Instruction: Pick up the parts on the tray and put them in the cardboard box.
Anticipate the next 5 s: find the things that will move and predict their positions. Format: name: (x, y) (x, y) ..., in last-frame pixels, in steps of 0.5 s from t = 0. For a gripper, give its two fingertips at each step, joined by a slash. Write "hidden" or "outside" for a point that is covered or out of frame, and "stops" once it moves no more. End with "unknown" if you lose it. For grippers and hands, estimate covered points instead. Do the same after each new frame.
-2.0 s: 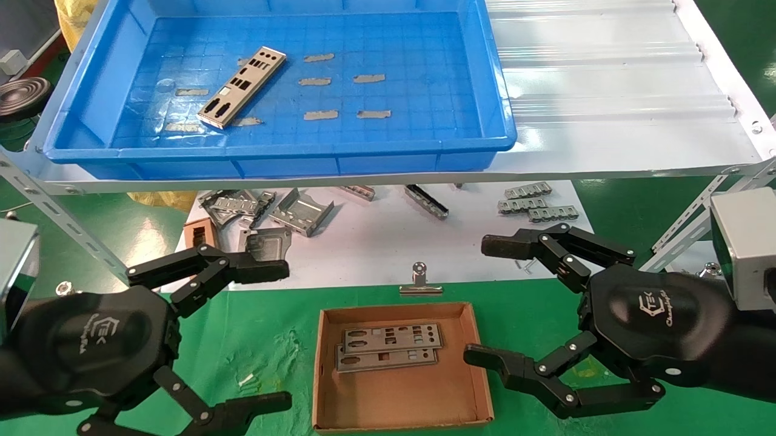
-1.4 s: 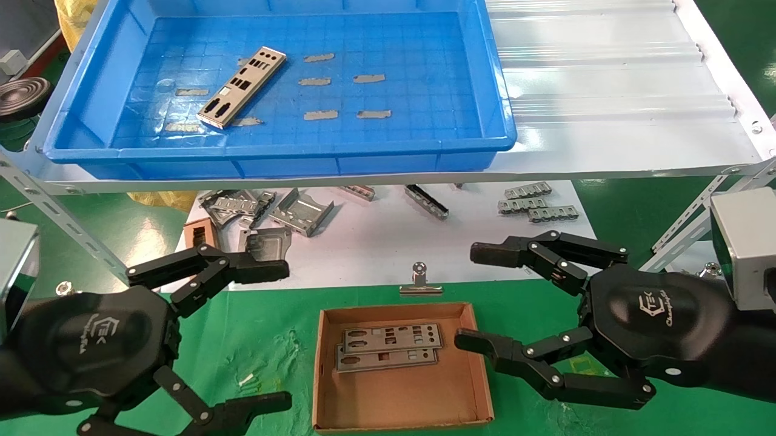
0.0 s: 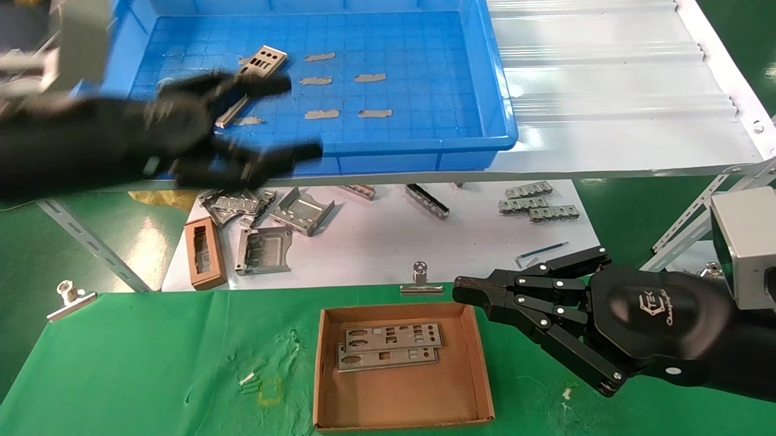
silver metal I/O shield plate: (242, 87) (242, 87) (242, 87) (242, 87) (241, 87) (242, 85) (244, 83) (245, 80) (237, 50) (237, 43) (289, 208)
left gripper: (291, 84)/(323, 150) (256, 38)/(301, 65) (244, 47)/(291, 79) (242, 52)/(288, 83) (239, 56)/(285, 88) (244, 55)/(283, 82) (250, 53)/(280, 74) (256, 51)/(278, 67) (254, 23)/(274, 33) (259, 14)/(276, 27) (320, 172)/(324, 217)
right gripper: (455, 283)/(453, 294) (455, 283)/(453, 294) (455, 282)/(452, 297) (464, 267)/(455, 319) (473, 251)/(458, 341) (477, 247)/(460, 348) (480, 246)/(462, 351) stops

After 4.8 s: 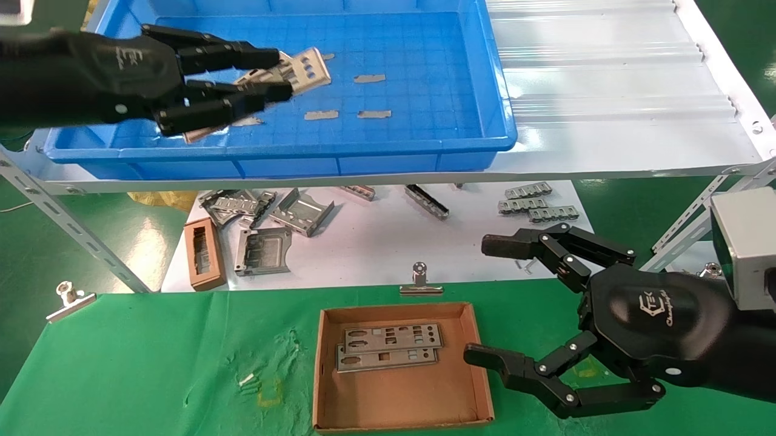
silver metal I/O shield plate: (255, 96) (339, 377) (394, 342) (392, 354) (390, 367) stops
left gripper: (280, 57)/(292, 91) (380, 345)/(372, 407) (420, 320)/(426, 355) (416, 315)/(425, 358) (413, 310)/(424, 361) (405, 314)/(423, 388) (394, 303)/(411, 381) (366, 281)/(384, 366) (335, 268)/(349, 365) (299, 265)/(306, 386) (295, 267)/(299, 392)

